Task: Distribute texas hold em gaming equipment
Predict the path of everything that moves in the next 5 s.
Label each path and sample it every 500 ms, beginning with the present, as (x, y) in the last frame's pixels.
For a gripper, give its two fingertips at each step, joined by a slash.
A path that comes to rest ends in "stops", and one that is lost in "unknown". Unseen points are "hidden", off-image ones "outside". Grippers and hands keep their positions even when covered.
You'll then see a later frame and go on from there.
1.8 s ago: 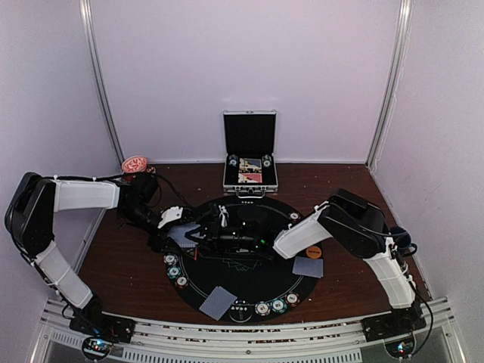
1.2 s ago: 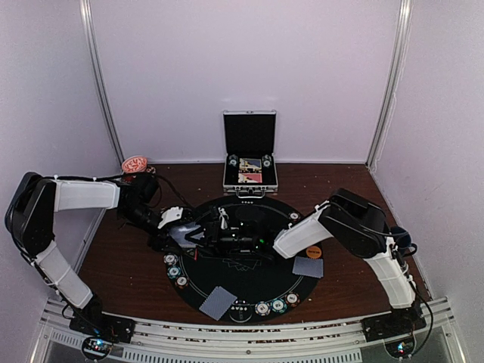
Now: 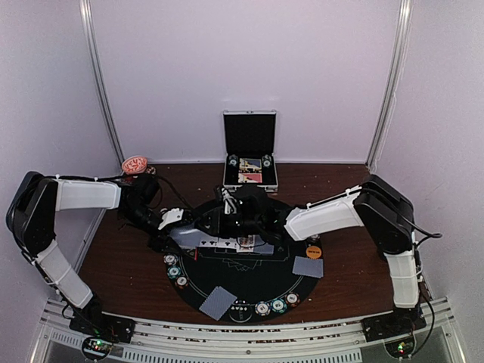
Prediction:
blue-backed playing card: (189, 235) (189, 235) (193, 238) (218, 236) (273, 226) (293, 237) (293, 240) (291, 242) (288, 244) stops
right gripper: (193, 223)/(194, 227) (194, 228)/(194, 231) (200, 230)/(202, 233) (227, 229)/(228, 232) (282, 222)/(283, 225) (302, 234)/(303, 237) (303, 241)/(303, 244) (299, 244)/(299, 247) (295, 245)/(296, 248) (295, 246)/(296, 249) (294, 249)/(295, 252)

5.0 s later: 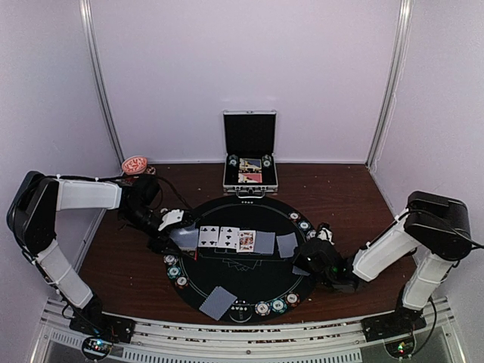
blue-backed card deck: (185, 237) (185, 237) (185, 237) (185, 237) (185, 237) (175, 224) (149, 211) (131, 210) (132, 212) (152, 202) (173, 192)
left gripper: (191, 224)/(182, 252) (191, 224)/(182, 252) (191, 224)/(182, 252) (191, 224)/(182, 252) (191, 224)/(182, 252) (181, 208)/(173, 238) (152, 196)/(149, 225) (130, 195)/(131, 224) (131, 197)/(133, 225) (153, 187)/(152, 215) (177, 177)/(171, 205)
right gripper: (294, 249)/(295, 252) (293, 247)/(294, 250) (288, 245)/(289, 250) (290, 239)/(287, 255) (289, 210)/(294, 233) (303, 204)/(306, 221) (292, 214)/(304, 232) (294, 213)/(307, 230) (300, 213)/(316, 230) stops

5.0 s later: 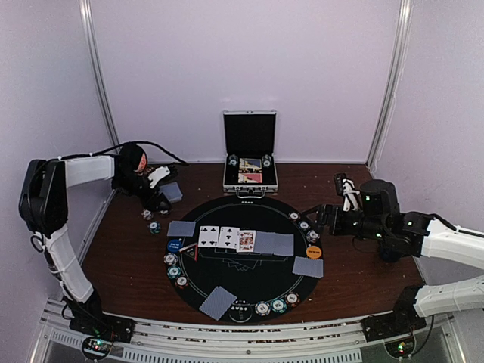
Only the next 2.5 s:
blue-backed card deck: (171, 192) (215, 188) (232, 198) (240, 205) (237, 205) (235, 204)
left gripper: (175, 177)/(169, 206) (220, 172)/(212, 199) (234, 177)/(225, 205) (233, 174)/(225, 204) (212, 158)/(206, 191) (192, 143)/(188, 178)
right gripper: (300, 214)/(316, 231) (303, 213)/(319, 231) (306, 210)/(321, 230) (310, 209)/(323, 230) (313, 208)/(324, 229) (315, 207)/(325, 229)

